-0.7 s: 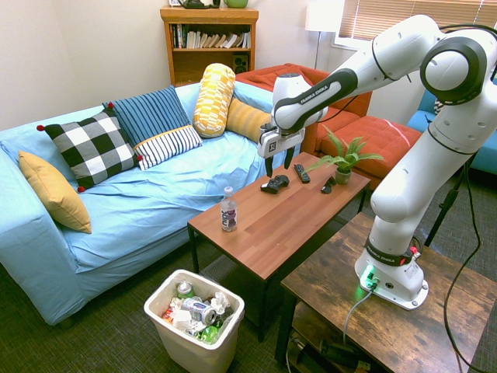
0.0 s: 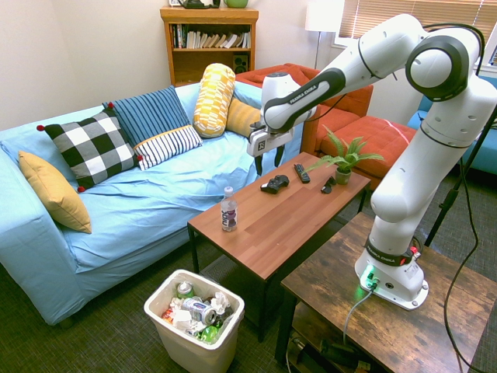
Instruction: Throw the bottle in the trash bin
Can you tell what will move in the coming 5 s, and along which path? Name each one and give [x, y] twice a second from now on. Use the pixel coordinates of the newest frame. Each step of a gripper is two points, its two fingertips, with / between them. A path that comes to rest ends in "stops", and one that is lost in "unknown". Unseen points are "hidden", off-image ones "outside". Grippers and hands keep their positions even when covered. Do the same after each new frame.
clear plastic water bottle: [228, 211] [228, 211] [228, 211] [228, 211] [228, 211] [229, 210] [215, 230] [195, 261] [179, 284] [177, 292] [179, 295]
robot gripper: [259, 175]/[276, 166] [243, 184]/[260, 175] [227, 194]/[244, 184] [221, 200]/[238, 191] [221, 201]/[235, 193] [223, 199]/[233, 194] [209, 219]/[217, 215] [187, 251]/[195, 246] [169, 275]/[177, 269] [159, 283]/[171, 273] [154, 285]/[169, 270]

